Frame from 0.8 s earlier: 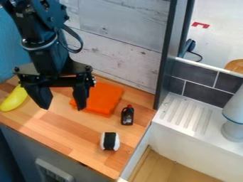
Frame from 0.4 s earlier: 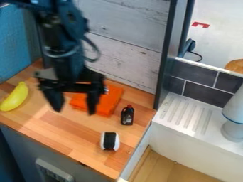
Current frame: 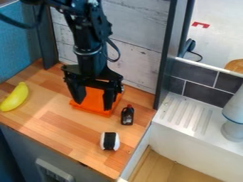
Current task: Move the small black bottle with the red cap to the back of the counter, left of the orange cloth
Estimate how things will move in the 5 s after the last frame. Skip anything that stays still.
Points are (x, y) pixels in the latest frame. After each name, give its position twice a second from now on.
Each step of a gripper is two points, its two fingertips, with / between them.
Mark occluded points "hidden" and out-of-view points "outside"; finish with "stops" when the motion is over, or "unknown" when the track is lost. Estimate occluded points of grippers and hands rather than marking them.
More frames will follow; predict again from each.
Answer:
small black bottle with red cap: (128, 115) (128, 115) (128, 115) (128, 115) (128, 115) (128, 116) (104, 98) (73, 75) (53, 64) (47, 72) (52, 74)
black robot gripper: (79, 104)/(107, 111) (96, 93)/(117, 104) (104, 98)/(123, 110) (113, 103)/(130, 117) (119, 110)/(130, 120) (121, 114)/(129, 121) (97, 98)/(105, 103) (67, 78)/(74, 82) (47, 68)/(53, 71) (41, 74)/(47, 78) (44, 77)/(52, 81)

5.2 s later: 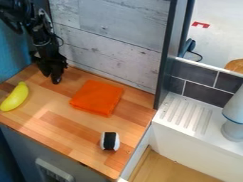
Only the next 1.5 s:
small black bottle with red cap: (56, 74) (61, 76) (63, 76) (63, 76)
black robot gripper: (47, 77)/(55, 81) (45, 76)/(62, 81) (50, 69)/(71, 73) (53, 58)/(73, 62)

